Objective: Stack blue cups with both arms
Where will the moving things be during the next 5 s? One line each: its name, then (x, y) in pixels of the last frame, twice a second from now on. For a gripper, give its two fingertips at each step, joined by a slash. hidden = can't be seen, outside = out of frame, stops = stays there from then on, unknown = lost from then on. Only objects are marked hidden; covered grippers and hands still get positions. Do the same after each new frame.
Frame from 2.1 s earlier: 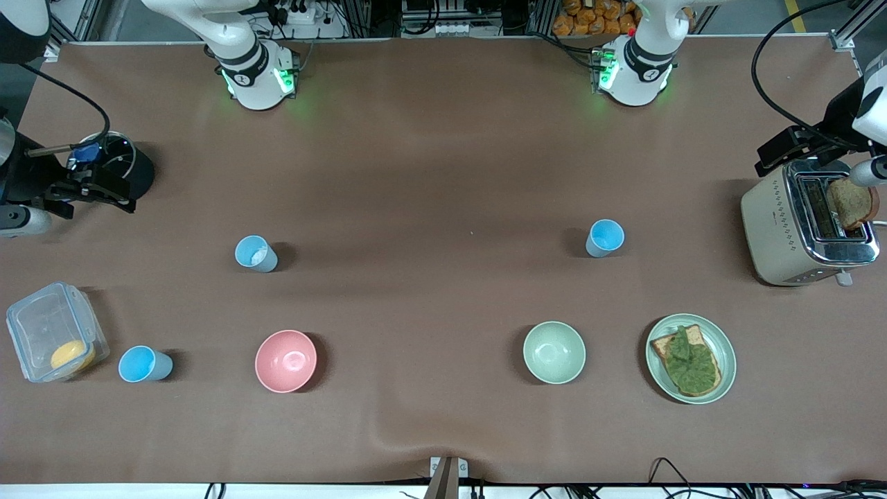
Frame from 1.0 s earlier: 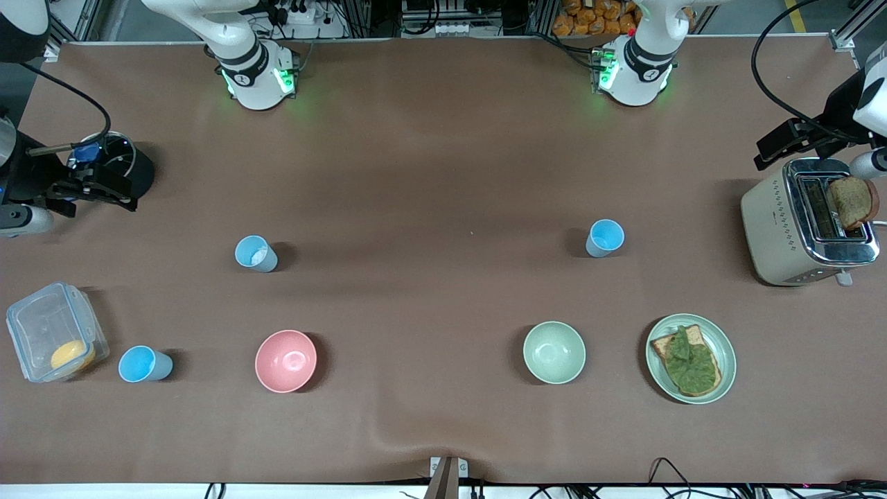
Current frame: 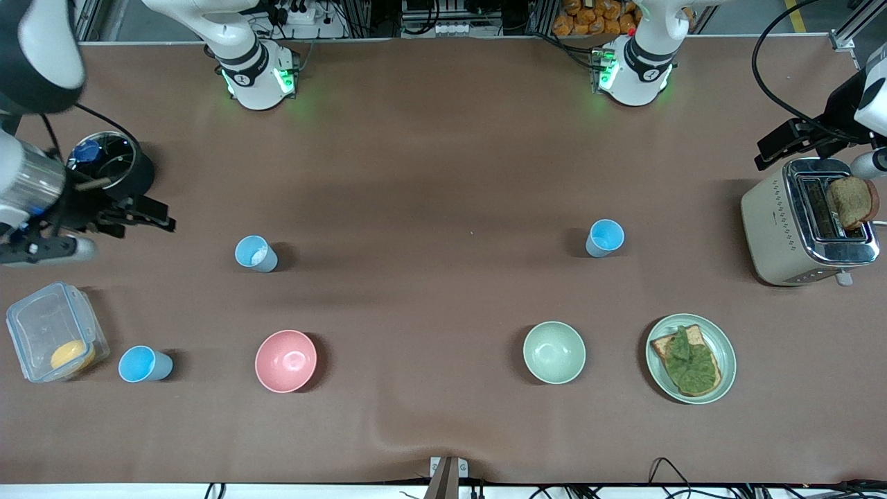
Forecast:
pale blue cup: (255, 254) (255, 254) (255, 254) (254, 252) (253, 251) (263, 249) (336, 242) (427, 230) (443, 229) (451, 231) (459, 233)
robot's right gripper: (126, 233)/(172, 227) (170, 252)/(213, 247) (202, 254)/(240, 248) (219, 259)/(253, 254) (231, 257)/(244, 255) (239, 250)/(240, 250) (316, 246)/(317, 246) (413, 230)/(415, 230) (428, 226)/(429, 226) (443, 229)/(444, 229) (440, 231)/(453, 233)

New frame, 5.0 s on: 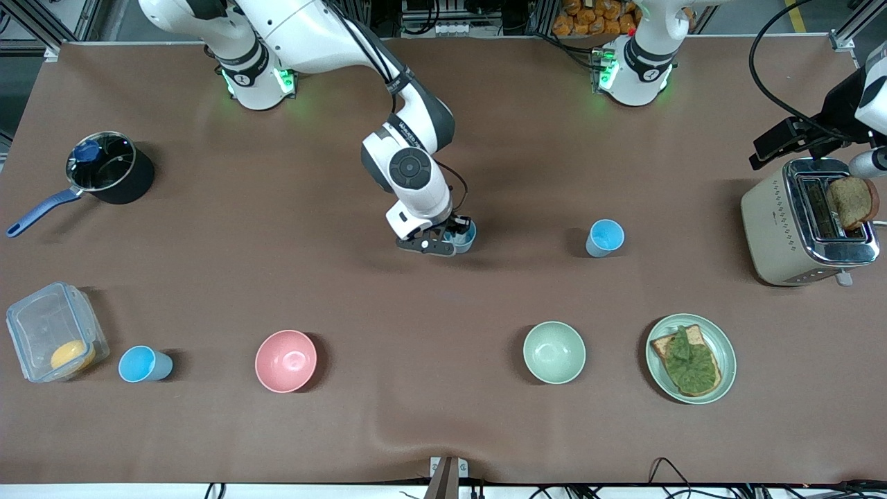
robot's left gripper: (755, 165)/(809, 155) (753, 165)/(808, 156) (751, 166)/(805, 157) (750, 167)/(805, 157) (747, 168)/(801, 157) (714, 166)/(768, 154) (732, 168)/(785, 156) (746, 177)/(799, 167) (714, 195)/(765, 188) (645, 222)/(692, 218) (601, 236)/(644, 233)
robot's right gripper: (440, 232)/(453, 233) (430, 226)/(468, 229) (330, 222)/(377, 224) (225, 225)/(277, 224) (118, 245)/(173, 246) (94, 250)/(150, 246) (62, 242)/(113, 241) (35, 233)/(95, 233) (45, 226)/(105, 224) (68, 219)/(128, 212) (51, 206)/(112, 198)

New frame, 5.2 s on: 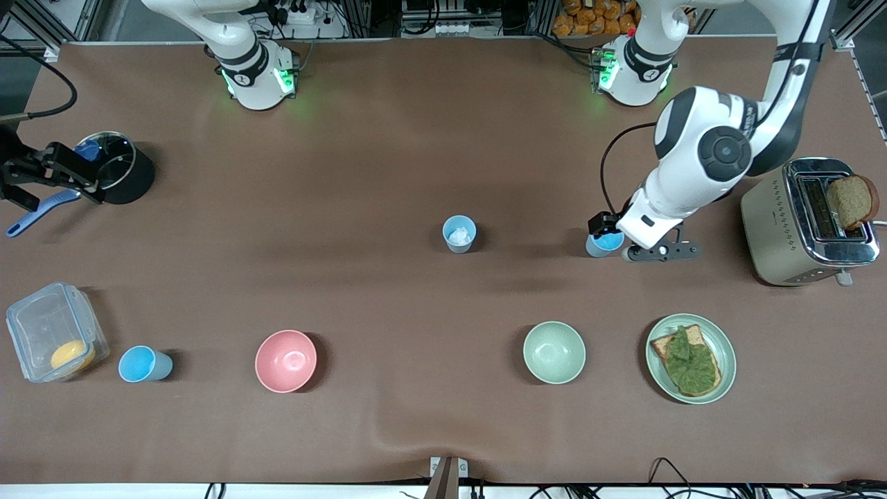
bright blue cup: (604, 237) (604, 237) hidden hidden hidden hidden (603, 232) (573, 217) (515, 207) (480, 205) (472, 208)
robot's left gripper: (597, 236)/(638, 233) (579, 240)/(618, 239) (570, 242)/(607, 241) (574, 239)/(601, 238) (579, 237)/(596, 237) (591, 235)/(592, 235) (595, 228)/(596, 228) (563, 209)/(565, 208) (496, 193)/(498, 193) (458, 200)/(460, 200) (454, 206)/(456, 206)
robot's right gripper: (39, 206)/(101, 199) (36, 202)/(98, 195) (10, 198)/(76, 192) (11, 190)/(74, 185) (26, 185)/(87, 180) (33, 191)/(93, 186) stops

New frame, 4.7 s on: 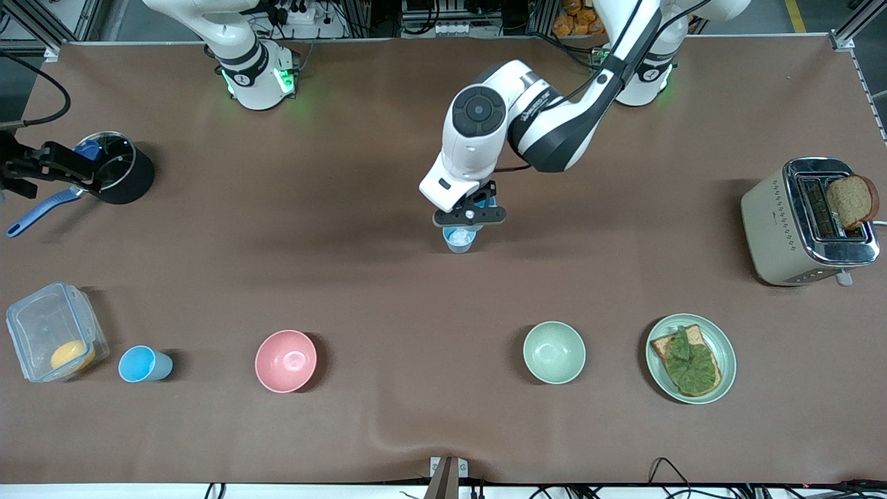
bright blue cup: (477, 207) (469, 209) (464, 214) (461, 222) stops
robot's left gripper: (458, 205)/(459, 205) (448, 205)/(450, 204) (447, 210)/(449, 210) (444, 210)/(445, 210) (433, 218)/(459, 213) (442, 225)/(483, 218) (561, 224)/(607, 220) (687, 186)/(736, 183) (757, 172)/(814, 168) (756, 170)/(813, 166) (750, 175)/(806, 171)
robot's right gripper: (37, 192)/(97, 187) (38, 191)/(97, 187) (37, 191)/(97, 187) (37, 191)/(96, 187) (36, 191)/(96, 187) (36, 191)/(95, 187) (35, 191)/(95, 187) (37, 191)/(96, 186) (105, 183)/(161, 171) (237, 197)/(291, 185) (223, 203)/(277, 195)

